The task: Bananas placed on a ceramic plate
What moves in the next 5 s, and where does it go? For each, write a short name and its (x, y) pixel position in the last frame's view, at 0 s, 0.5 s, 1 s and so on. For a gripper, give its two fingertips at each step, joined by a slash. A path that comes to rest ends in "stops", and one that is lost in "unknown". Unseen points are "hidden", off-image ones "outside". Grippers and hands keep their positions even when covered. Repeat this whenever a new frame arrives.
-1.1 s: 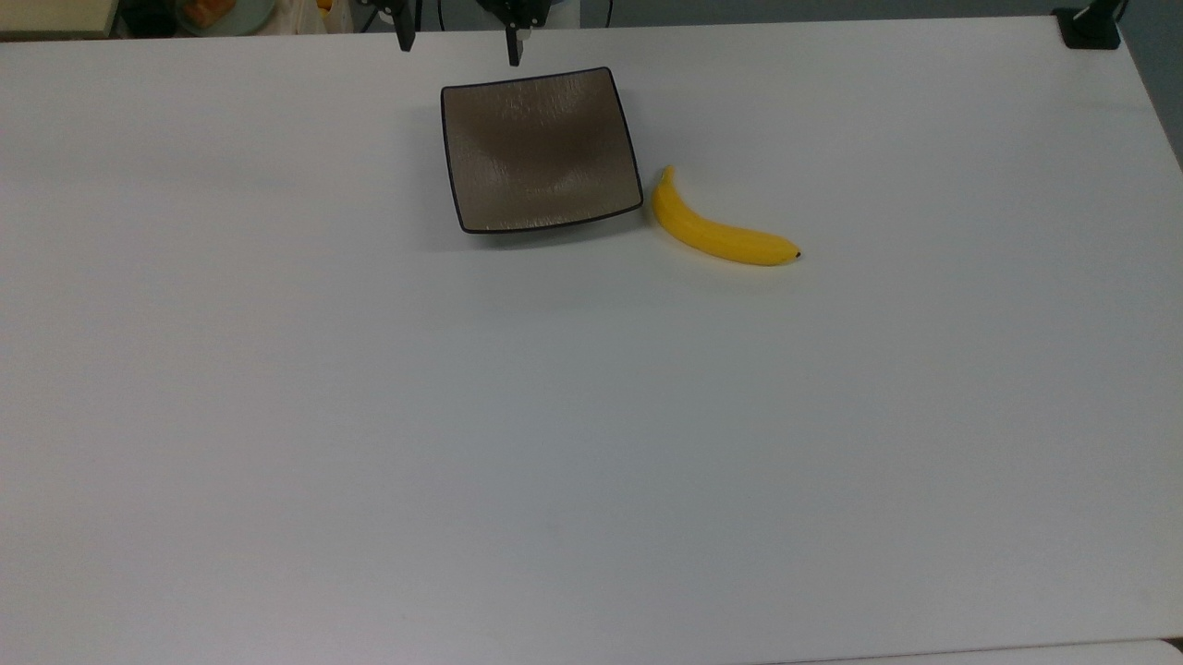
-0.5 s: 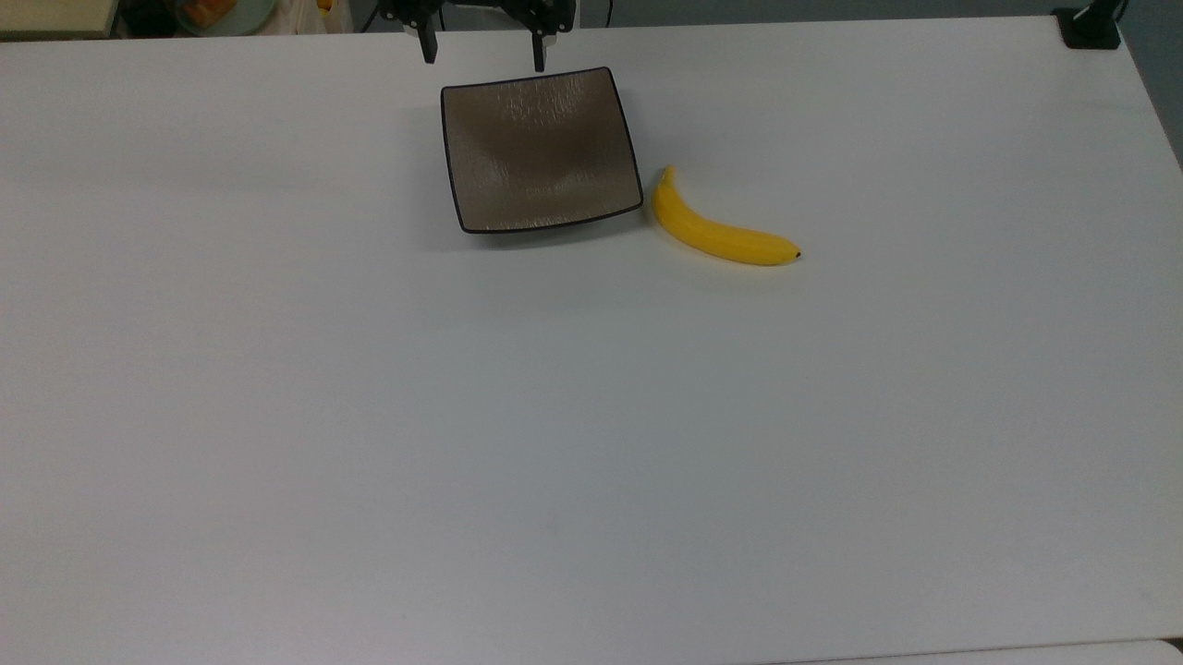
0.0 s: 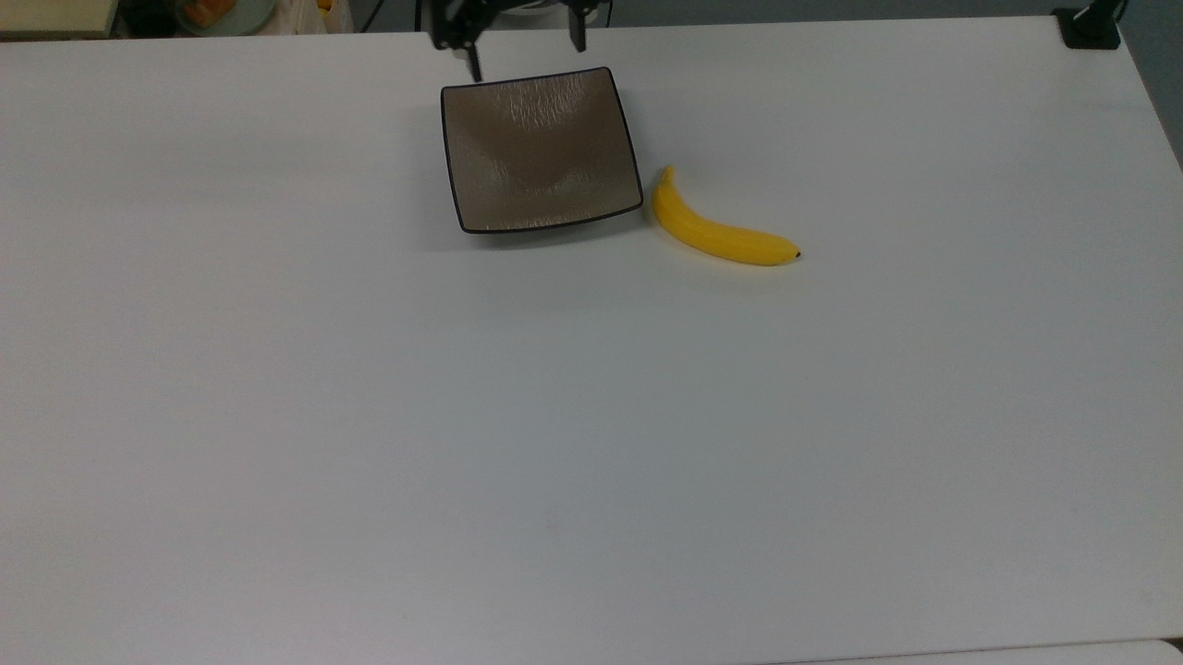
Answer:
yellow banana: (717, 231) (717, 231) (717, 231) (717, 231) (717, 231) (717, 231) (718, 230) (720, 227) (727, 228) (731, 228) (729, 206)
gripper: (480, 71)/(574, 45) (594, 83)/(664, 38) (636, 110)/(697, 60) (647, 185)/(703, 138) (684, 221)/(736, 173) (700, 242)/(751, 197) (703, 250)/(748, 209) (704, 250)/(739, 218) (712, 246)/(730, 228) (713, 246)/(730, 230) (712, 232)/(730, 216)

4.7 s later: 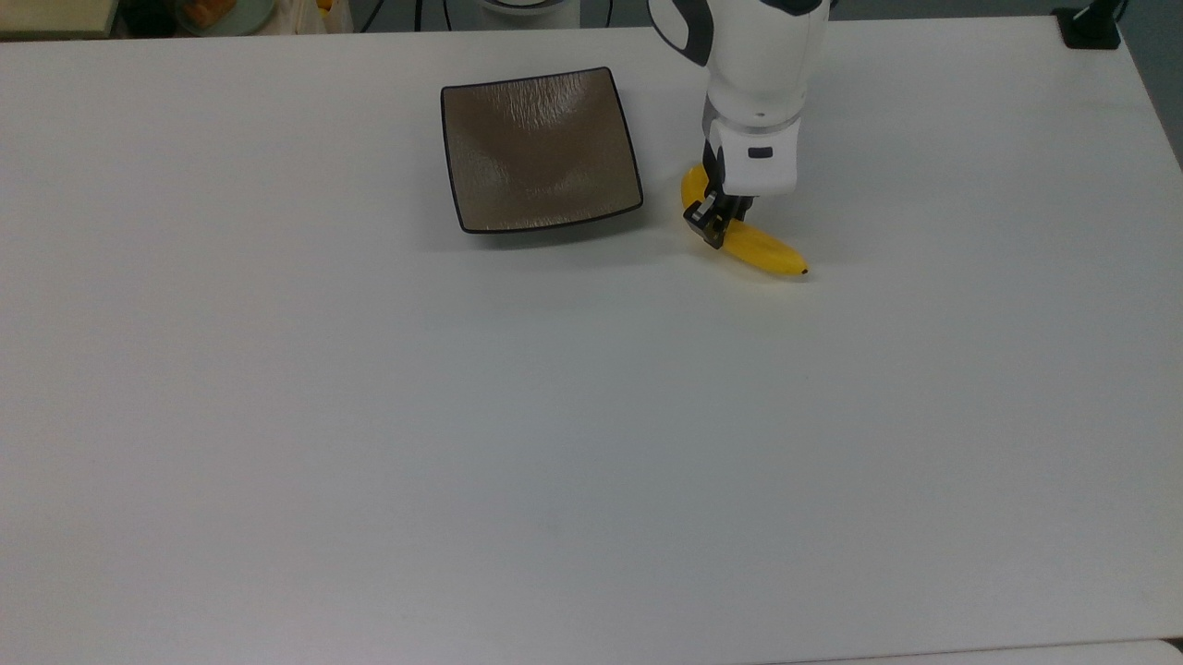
yellow banana: (732, 227) (727, 194) (704, 146) (617, 110) (535, 78) (497, 74) (504, 102) (510, 131) (514, 145) (523, 150) (524, 151)
gripper: (714, 244)/(732, 228) (707, 212)/(726, 197) (683, 161)/(704, 147) (599, 98)/(626, 88) (498, 71)/(529, 66) (473, 67)/(503, 67) (479, 108)/(507, 111) (486, 135)/(513, 140) (482, 142)/(521, 150) (457, 112)/(533, 129) (434, 33)/(524, 54)

